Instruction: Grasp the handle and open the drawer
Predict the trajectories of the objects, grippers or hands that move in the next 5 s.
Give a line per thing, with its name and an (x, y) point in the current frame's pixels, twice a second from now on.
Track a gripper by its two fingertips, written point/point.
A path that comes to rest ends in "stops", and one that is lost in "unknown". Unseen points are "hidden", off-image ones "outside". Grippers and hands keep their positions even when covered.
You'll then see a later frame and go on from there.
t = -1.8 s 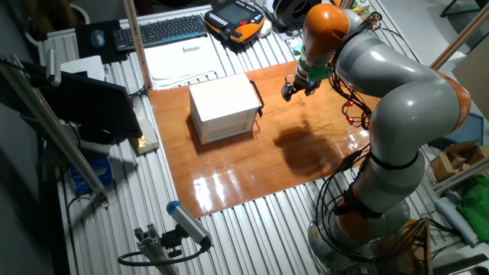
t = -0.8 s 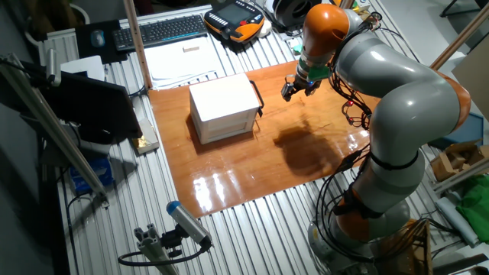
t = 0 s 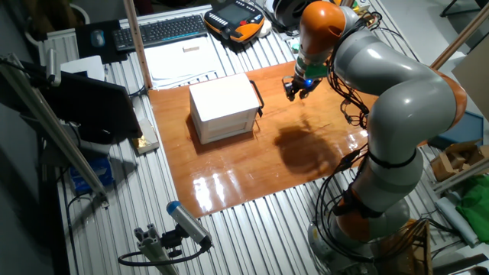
gripper: (290, 99)/(299, 97) (294, 98)/(294, 98) (293, 98)/(294, 98) (288, 100)/(288, 100) (283, 99)/(283, 99) (280, 99)/(280, 99) (275, 101)/(276, 101) (274, 102)/(274, 102) stops

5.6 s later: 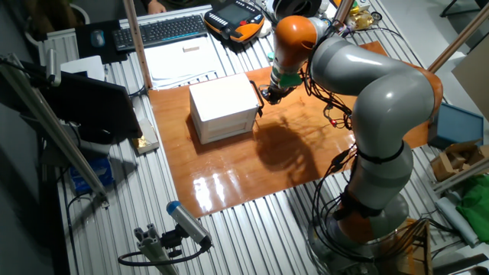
gripper: (272, 102)/(272, 102) (271, 103)/(272, 102) (272, 101)/(272, 101) (269, 101)/(270, 101) (266, 97)/(266, 97) (263, 96)/(263, 96) (259, 96)/(262, 96) stops

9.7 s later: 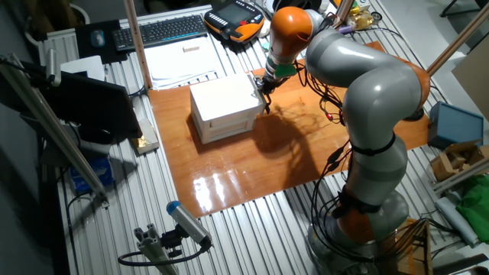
white drawer with black handle: (235, 101) (236, 100) (237, 100) (238, 100) (240, 99) (241, 99) (243, 99) (244, 98) (246, 98) stops
gripper: (265, 92)/(265, 92) (265, 92)/(266, 92) (266, 92)/(267, 92) (268, 92)/(269, 91) (270, 91)/(270, 91) (271, 91)/(272, 91) (273, 90)/(273, 90) (275, 90)/(275, 90) (276, 90)/(277, 89) stops

